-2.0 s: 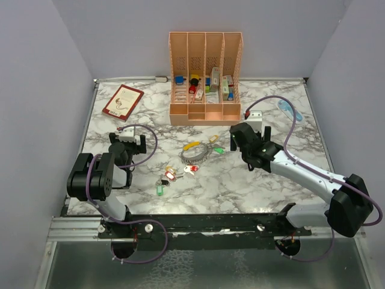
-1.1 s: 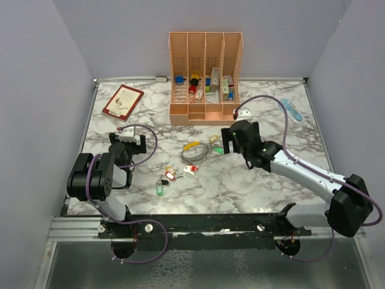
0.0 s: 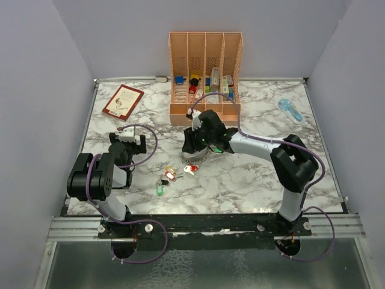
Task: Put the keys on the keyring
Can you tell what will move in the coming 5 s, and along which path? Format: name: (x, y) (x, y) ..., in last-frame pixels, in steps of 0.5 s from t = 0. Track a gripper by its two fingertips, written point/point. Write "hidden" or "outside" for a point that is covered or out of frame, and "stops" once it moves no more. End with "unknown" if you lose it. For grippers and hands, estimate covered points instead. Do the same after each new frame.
large metal keyring with tags: (196, 153) (196, 153) (196, 153) (195, 153) (194, 153) (193, 154) (194, 153) (190, 151) (184, 151) (183, 154) (183, 155)
robot's left gripper: (123, 135)/(143, 137) (123, 135)/(143, 137) (123, 135)/(143, 137) (123, 135)/(143, 137) (123, 135)/(143, 137) (123, 135)/(143, 137) (124, 134)/(145, 136) (140, 108)/(157, 117) (172, 126)/(178, 139) (178, 133)/(181, 147) (181, 137)/(182, 151)
robot's right gripper: (182, 150)/(188, 147) (178, 154)/(183, 151) (177, 154)/(182, 151) (179, 154)/(182, 152) (179, 155)/(180, 154) (179, 156)/(180, 156) (179, 149)/(180, 149) (181, 147)/(181, 147) (180, 144)/(181, 144) (182, 147)/(183, 147) (182, 148)/(182, 147)

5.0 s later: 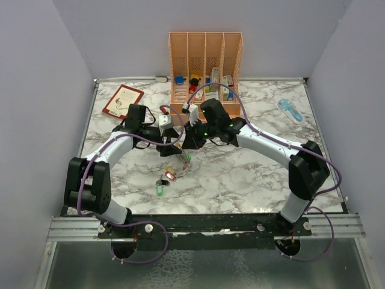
large metal keyring with tags: (183, 155) (184, 156) (184, 156) (184, 158) (185, 158) (187, 160) (189, 162) (191, 162) (190, 162) stops
robot's left gripper: (181, 137)/(182, 151) (184, 144)/(183, 153) (184, 147)/(183, 155) (185, 154)/(183, 159) (185, 153)/(183, 159) (187, 155)/(185, 161) (188, 154)/(186, 159) (190, 156)/(189, 160) stops
robot's right gripper: (182, 148)/(182, 147) (182, 148)/(182, 147) (182, 149)/(182, 149) (182, 150)/(182, 149) (183, 151)/(183, 151) (185, 154)/(186, 154) (185, 156)/(186, 155) (187, 157)/(187, 156) (187, 155)/(187, 155) (187, 154)/(187, 153) (195, 136)/(200, 131)

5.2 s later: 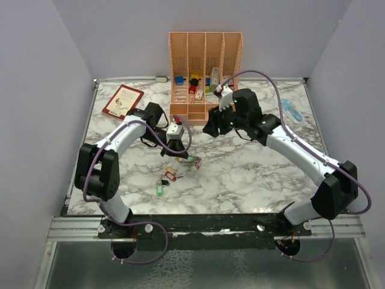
large metal keyring with tags: (188, 159) (183, 133) (165, 122) (152, 117) (149, 116) (149, 116) (149, 116) (149, 116) (150, 117) (160, 126) (172, 137)
black-headed key: (164, 181) (164, 181) (164, 181) (164, 181) (164, 181) (164, 181) hidden (163, 181) (167, 178) (180, 159) (186, 148)
robot's left gripper: (189, 156)/(188, 157) (186, 129)/(186, 129) (161, 113)/(161, 114) (153, 109)/(153, 109) (150, 109)/(150, 109) (149, 108)/(149, 108) (148, 108)/(149, 108) (149, 108)/(149, 108) (150, 109)/(150, 109) (159, 116)/(159, 117) (174, 131)/(174, 131)
robot's right gripper: (203, 130)/(211, 126) (206, 145)/(213, 139) (191, 165)/(196, 160) (170, 176)/(174, 172) (166, 184)/(170, 179) (166, 185)/(170, 181) (166, 185)/(167, 184) (169, 184)/(170, 183) (175, 180)/(175, 179) (182, 156)/(183, 155) (189, 145)/(190, 144)

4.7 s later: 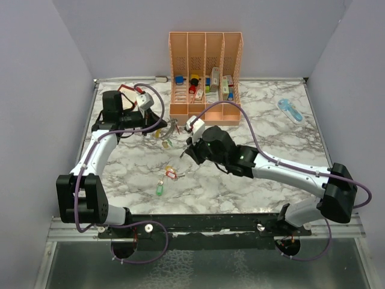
large metal keyring with tags: (167, 130) (176, 141) (177, 143) (177, 144) (176, 144) (176, 144) (175, 144) (175, 144) (176, 144) stops
black-headed key: (183, 154) (188, 144) (184, 141) stops
robot's left gripper: (167, 123)/(167, 124) (178, 135)/(178, 135) (181, 138)/(181, 139) (182, 139)/(182, 140) (182, 139)/(182, 140) (181, 139)/(181, 140) (181, 139)/(181, 140) (181, 140)/(181, 141) (181, 139)/(181, 140) (182, 138)/(182, 139) (183, 137)/(183, 137)
robot's right gripper: (186, 150)/(186, 150) (190, 141)/(190, 141) (184, 136)/(184, 136) (184, 137)/(184, 136) (185, 136)/(186, 136) (186, 136)/(187, 136) (186, 137)/(187, 137) (186, 139)/(187, 139) (185, 142)/(186, 142) (185, 144)/(186, 144) (185, 153)/(185, 153)

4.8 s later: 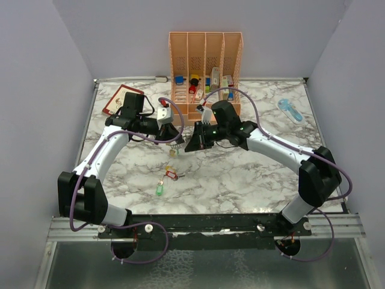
large metal keyring with tags: (176, 143) (180, 143) (185, 144) (188, 150) (189, 153) (189, 153) (189, 154) (189, 154) (195, 156) (202, 159) (207, 160)
black-headed key: (181, 142) (183, 142) (188, 146) (192, 151) (194, 154) (194, 155) (193, 154) (194, 155) (196, 156) (200, 158) (205, 161)
robot's left gripper: (183, 137)/(183, 138) (183, 137)/(183, 137) (186, 139)/(186, 140) (192, 146)/(192, 146) (192, 147)/(192, 148) (192, 148)/(192, 149) (192, 149)/(192, 149) (192, 149)/(192, 149) (192, 147)/(192, 148) (193, 136)/(193, 143) (194, 135)/(195, 142)
robot's right gripper: (185, 150)/(186, 150) (187, 150)/(188, 150) (198, 138)/(203, 131) (195, 142)/(197, 136) (193, 144)/(194, 141) (192, 146)/(193, 142) (192, 146)/(193, 143) (192, 146)/(193, 144) (193, 145)/(193, 144) (202, 148)/(203, 147) (207, 150)/(208, 150)

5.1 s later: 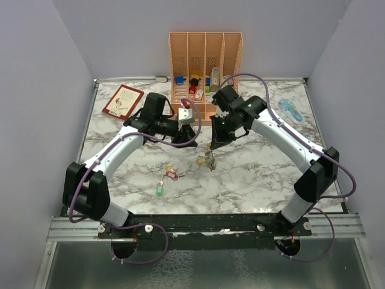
large metal keyring with tags: (209, 158) (207, 160) (206, 162) (207, 164) (207, 167) (205, 166) (211, 167) (213, 163) (214, 162) stops
black-headed key: (208, 160) (207, 162) (205, 165) (206, 167) (206, 169) (204, 168) (208, 168) (210, 165) stops
robot's left gripper: (198, 138)/(198, 145) (204, 147)/(205, 154) (206, 149)/(207, 156) (207, 153)/(207, 153) (204, 144)/(205, 148) (207, 135)/(208, 144) (208, 135)/(211, 147) (214, 145)/(216, 157) (213, 149)/(215, 161) (214, 147)/(216, 159) (215, 148)/(216, 157)
robot's right gripper: (211, 148)/(212, 148) (211, 151)/(211, 151) (207, 150)/(208, 150) (209, 154)/(209, 154) (214, 156)/(215, 157) (210, 154)/(211, 155) (217, 158)/(217, 159) (219, 152)/(219, 153) stops

